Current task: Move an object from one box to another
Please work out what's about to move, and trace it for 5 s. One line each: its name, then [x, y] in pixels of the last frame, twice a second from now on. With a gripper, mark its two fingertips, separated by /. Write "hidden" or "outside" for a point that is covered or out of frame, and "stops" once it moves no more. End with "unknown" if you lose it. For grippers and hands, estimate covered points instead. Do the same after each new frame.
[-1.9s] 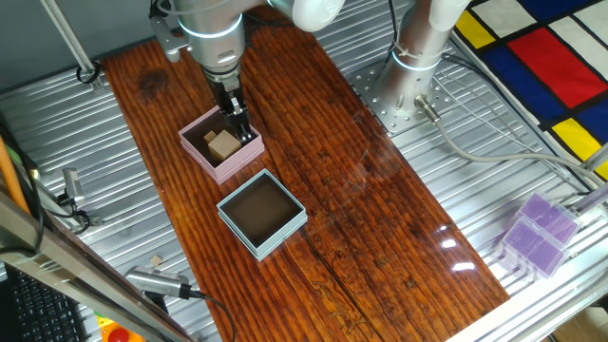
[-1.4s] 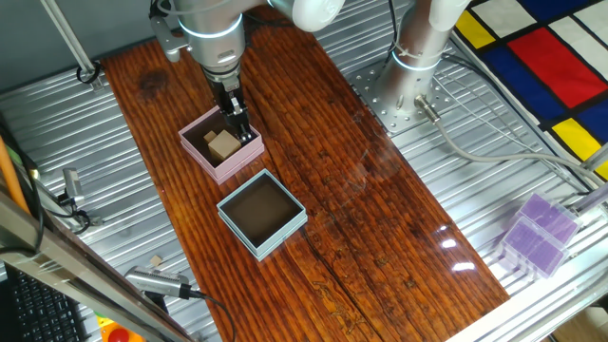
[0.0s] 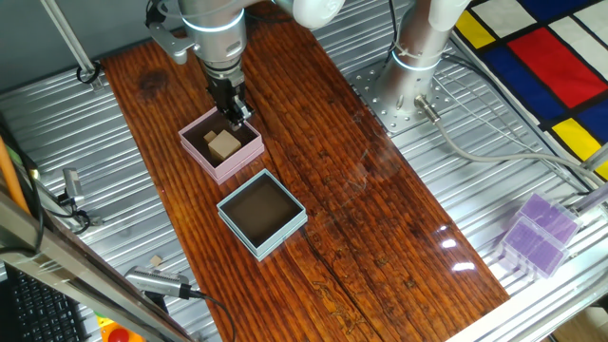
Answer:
gripper: [236, 127]/[233, 124] [235, 127]/[233, 125] [235, 127]/[233, 125] [235, 127]/[233, 125] [235, 127]/[233, 125] [217, 131]/[212, 127] [220, 137]/[205, 124] [221, 143]/[205, 129] [222, 143]/[205, 130] [220, 138]/[203, 125] [220, 138]/[203, 125]

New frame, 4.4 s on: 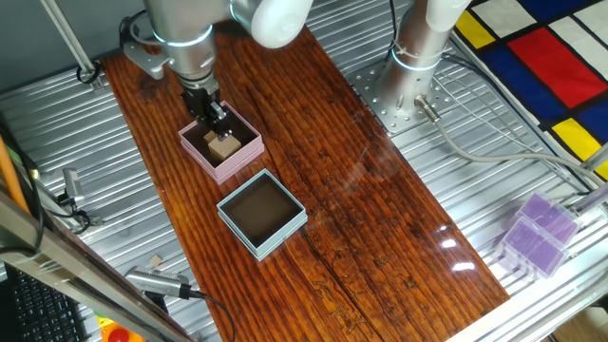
gripper: [221, 137]/[203, 124] [220, 138]/[203, 125] [220, 138]/[203, 125] [221, 142]/[203, 129] [222, 145]/[205, 133] [226, 150]/[210, 137] [228, 150]/[211, 138] [231, 151]/[214, 138] [231, 154]/[215, 141] [228, 144]/[213, 132] [228, 132]/[212, 119]

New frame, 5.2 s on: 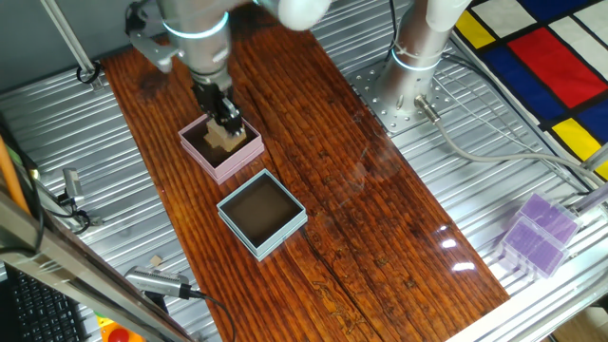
large wooden cube: [226, 133] [227, 141] [228, 149] [231, 158] [236, 168] [243, 188] [246, 199] [247, 202] stops
gripper: [233, 136]/[217, 122] [233, 154]/[218, 137] [234, 152]/[217, 138] [235, 151]/[218, 138] [239, 167]/[223, 152] [248, 191]/[233, 174] [251, 203]/[236, 186] [252, 207]/[237, 191] [252, 208]/[237, 193] [252, 208]/[236, 193] [252, 204]/[234, 188]

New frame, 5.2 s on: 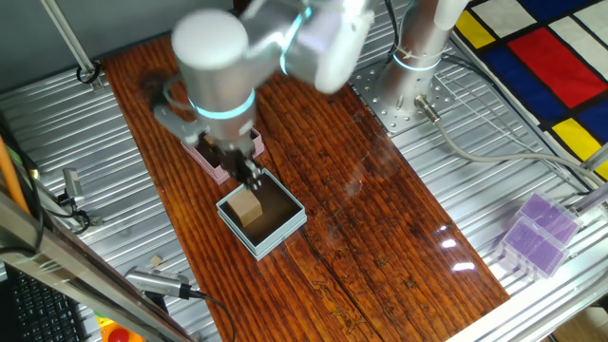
gripper: [251, 191]/[234, 177] [234, 158]/[224, 151] [227, 147]/[227, 147] [225, 132]/[225, 132] [220, 126]/[220, 126] [217, 129]/[217, 129] [216, 130]/[216, 130] [216, 132]/[216, 132] [216, 135]/[216, 135] stops

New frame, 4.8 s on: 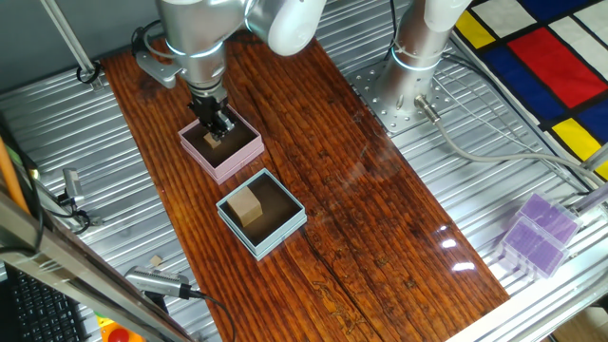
gripper: [217, 137]/[217, 137] [217, 137]/[217, 137] [216, 137]/[216, 137] [216, 137]/[216, 137] [217, 136]/[217, 136] [219, 135]/[219, 135] [219, 129]/[219, 129] [217, 135]/[208, 128] [211, 140]/[201, 131] [212, 142]/[202, 133] [214, 145]/[204, 136]

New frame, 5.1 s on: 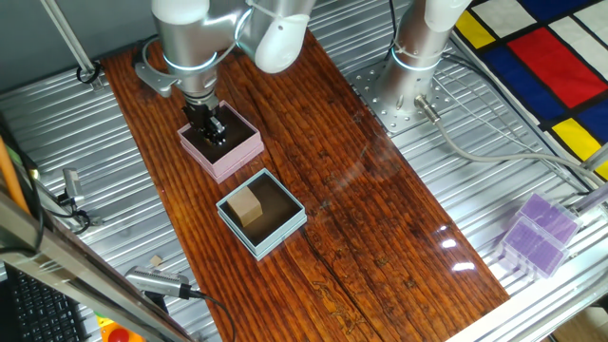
small wooden cube: [213, 140] [213, 140] [214, 140] [212, 133] [215, 139] [228, 177] [231, 185] [233, 194] [237, 199] [242, 198] [255, 208]
gripper: [214, 145]/[204, 136] [214, 145]/[204, 137] [212, 142]/[205, 137] [210, 135]/[203, 128] [213, 143]/[206, 135] [224, 176]/[217, 168] [227, 187]/[221, 179] [232, 201]/[226, 192] [233, 200]/[225, 192] [234, 198]/[225, 192] [253, 210]/[244, 203]

